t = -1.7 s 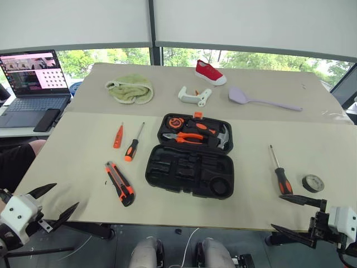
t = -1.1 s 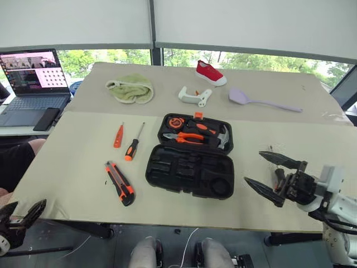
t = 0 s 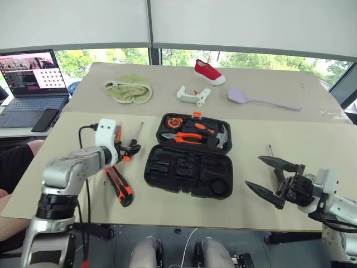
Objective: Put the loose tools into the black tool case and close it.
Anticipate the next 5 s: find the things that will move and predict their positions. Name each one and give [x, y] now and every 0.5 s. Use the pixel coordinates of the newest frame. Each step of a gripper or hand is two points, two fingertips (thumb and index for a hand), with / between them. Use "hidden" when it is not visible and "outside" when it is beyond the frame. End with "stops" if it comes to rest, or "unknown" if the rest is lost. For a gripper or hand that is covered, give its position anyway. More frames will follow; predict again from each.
small orange and black screwdriver: [132, 145] [156, 147] [180, 150] [183, 154] [184, 155] [185, 155] [189, 155] [189, 155] [187, 156] stops
left gripper: [123, 150]/[140, 146] [150, 148]/[159, 149] [177, 146]/[177, 152] [178, 151]/[178, 156] [182, 149]/[182, 154] [189, 154]/[189, 158] [202, 154]/[200, 158] [202, 156]/[200, 159] [194, 151]/[193, 157] [162, 154]/[164, 170] [131, 164]/[134, 192]
right gripper: [258, 157]/[245, 181] [261, 155]/[248, 180] [265, 154]/[251, 178] [269, 157]/[253, 179] [267, 166]/[251, 185] [271, 166]/[253, 186] [286, 169]/[265, 189] [292, 170]/[270, 189] [298, 171]/[275, 189] [314, 191]/[288, 204] [321, 204]/[295, 211]

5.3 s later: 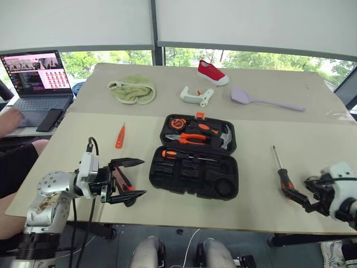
small orange and black screwdriver: [185, 156] [186, 156] [182, 156] [182, 156] [182, 156] [181, 156] [177, 156] [181, 156] [182, 156] stops
large orange and black screwdriver: [284, 176] [286, 173] [209, 151] [206, 159] [202, 166] [201, 166] [197, 166] [202, 166] [203, 167] stops
orange voltage tester pen: [120, 137] [122, 136] [117, 137] [117, 137] [117, 136] [116, 137] [112, 138] [117, 137] [119, 136] stops
black tape roll: [315, 185] hidden [313, 183] hidden hidden [314, 183] [308, 180] hidden hidden hidden [317, 185]
black tool case: [195, 157] [196, 157] [194, 156] [193, 157] [192, 157] [192, 157] [188, 156] [192, 157] [193, 157] stops
left gripper: [144, 161]/[147, 192] [146, 158]/[150, 189] [135, 156]/[142, 183] [135, 160]/[142, 186] [134, 163]/[142, 189] [129, 167]/[137, 192] [123, 171]/[132, 196] [44, 186]/[65, 192] [70, 169]/[87, 174] [97, 151]/[109, 156] [119, 138]/[126, 142]
right gripper: [304, 181]/[282, 189] [296, 177]/[286, 181] [222, 147]/[222, 159] [218, 155]/[218, 165] [214, 162]/[214, 171] [200, 161]/[199, 165] [195, 162]/[194, 166] [254, 152]/[243, 173] [253, 150]/[240, 172] [251, 149]/[237, 171] [250, 148]/[235, 170]
person's left hand: [15, 112]/[24, 117] outside outside outside [3, 111]/[11, 104] [6, 110]/[13, 105] outside outside outside outside outside

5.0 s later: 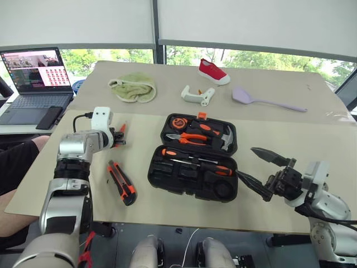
orange voltage tester pen: [121, 135] [152, 139] [174, 165] [174, 164] [176, 165] [175, 166] [174, 167] [170, 167] [172, 167] stops
orange and black utility knife: [122, 183] [122, 183] [121, 183] [121, 183] [121, 183] [122, 183] [121, 183] [117, 186] [119, 185] [121, 184] [114, 182]
black tape roll: [317, 185] hidden [315, 184] [314, 184] [314, 184] [315, 185] [314, 184] [308, 181] hidden hidden hidden
left gripper: [119, 138]/[126, 142] [151, 136]/[152, 142] [170, 160]/[169, 167] [172, 160]/[171, 168] [175, 161]/[172, 168] [178, 158]/[177, 162] [170, 161]/[170, 166] [123, 150]/[132, 164] [90, 171]/[110, 179] [99, 179]/[121, 176] [100, 181]/[118, 180]
right gripper: [250, 148]/[235, 170] [257, 155]/[242, 180] [257, 162]/[243, 187] [259, 162]/[244, 186] [257, 162]/[243, 186] [255, 162]/[240, 187] [255, 164]/[241, 188] [257, 169]/[245, 195] [250, 170]/[242, 198] [239, 166]/[233, 195] [241, 167]/[235, 196]

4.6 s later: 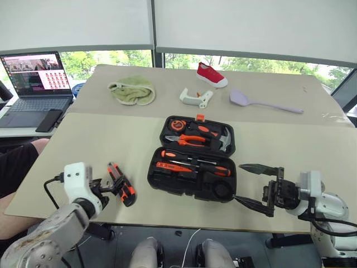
orange and black utility knife: [122, 184] [112, 182] [103, 179] [159, 169] [182, 180] [183, 182] stops
black tape roll: hidden hidden [310, 183] [320, 189] [320, 189] [319, 189] [319, 188] [318, 188] [317, 188] [317, 188] [315, 186]
left gripper: [103, 180]/[124, 178] [100, 181]/[117, 181] [97, 183]/[110, 184] [156, 165]/[156, 183] [172, 175]/[170, 185] [178, 172]/[174, 185] [192, 160]/[186, 181] [178, 175]/[176, 179] [182, 171]/[180, 178] [166, 157]/[167, 176] [146, 159]/[147, 183]
right gripper: [239, 166]/[233, 195] [241, 167]/[235, 197] [243, 168]/[238, 198] [251, 172]/[244, 200] [273, 187]/[260, 215] [274, 186]/[259, 213] [271, 185]/[255, 211] [271, 186]/[255, 211] [278, 188]/[260, 211] [308, 194]/[284, 212] outside

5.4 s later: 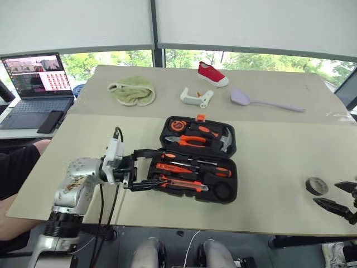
small orange and black screwdriver: [184, 159] [184, 159] [184, 159] [184, 159] [184, 159] [185, 159] [185, 159] [187, 162] [186, 166] stops
large orange and black screwdriver: [204, 168] [204, 168] [205, 168] [205, 168] [205, 168] [206, 168] [206, 169] [209, 172] [208, 174] stops
orange voltage tester pen: [174, 169] [174, 169] [175, 168] [175, 168] [175, 168] [175, 168] [176, 170] [177, 175] [178, 179] stops
orange and black utility knife: [181, 184] [181, 184] [182, 184] [182, 184] [182, 184] [183, 184] [184, 186] [186, 190] [188, 195] stops
black tape roll: [316, 186] [316, 186] [286, 183] [236, 181] [230, 186] [225, 191] [226, 191] [231, 193] [232, 195] stops
left gripper: [166, 152]/[167, 181] [173, 155]/[171, 184] [171, 159]/[170, 188] [164, 164]/[164, 194] [162, 163]/[165, 190] [155, 155]/[162, 180] [159, 153]/[161, 166] [165, 153]/[163, 157] [163, 151]/[162, 155] [164, 136]/[163, 140] [162, 138]/[161, 142]
right gripper: [334, 184]/[313, 199] [317, 182]/[309, 193] [286, 180]/[280, 188] [236, 181]/[232, 192] [230, 184]/[228, 199] [225, 181]/[228, 197] [229, 168]/[231, 178] [233, 159]/[234, 164] [235, 156]/[236, 160] [233, 139]/[233, 143] [233, 144]/[233, 148]

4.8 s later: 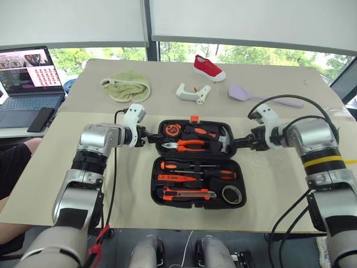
orange and black utility knife: [187, 194] [183, 196] [180, 198] hidden hidden hidden hidden hidden hidden hidden hidden
black tape roll: [232, 195] [229, 199] [226, 202] hidden hidden hidden hidden hidden hidden hidden hidden
black tool case: [197, 165] [197, 167] [196, 170] [203, 194] [204, 194] [200, 173] [198, 167] [197, 166] [196, 167] stops
left gripper: [165, 136]/[163, 140] [157, 140]/[157, 144] [150, 143]/[150, 147] [118, 170]/[129, 190] [153, 154]/[155, 160] [158, 159]/[157, 163] [184, 153]/[184, 157] [202, 157]/[202, 160] [200, 160]/[200, 163] stops
right gripper: [230, 141]/[230, 146] [238, 148]/[237, 153] [245, 155]/[243, 159] [255, 198]/[254, 214] [245, 233]/[244, 236] [221, 192]/[220, 195] [222, 189]/[223, 192] [216, 186]/[216, 189] [210, 190]/[210, 193] [208, 186]/[208, 189] [208, 182]/[207, 185]
person's left hand: outside outside [1, 170]/[3, 173] [7, 163]/[11, 169] [7, 163]/[11, 170] [4, 163]/[8, 170] [4, 163]/[8, 170] [6, 164]/[9, 170] [6, 166]/[10, 173] [5, 168]/[9, 175] [6, 170]/[10, 176]

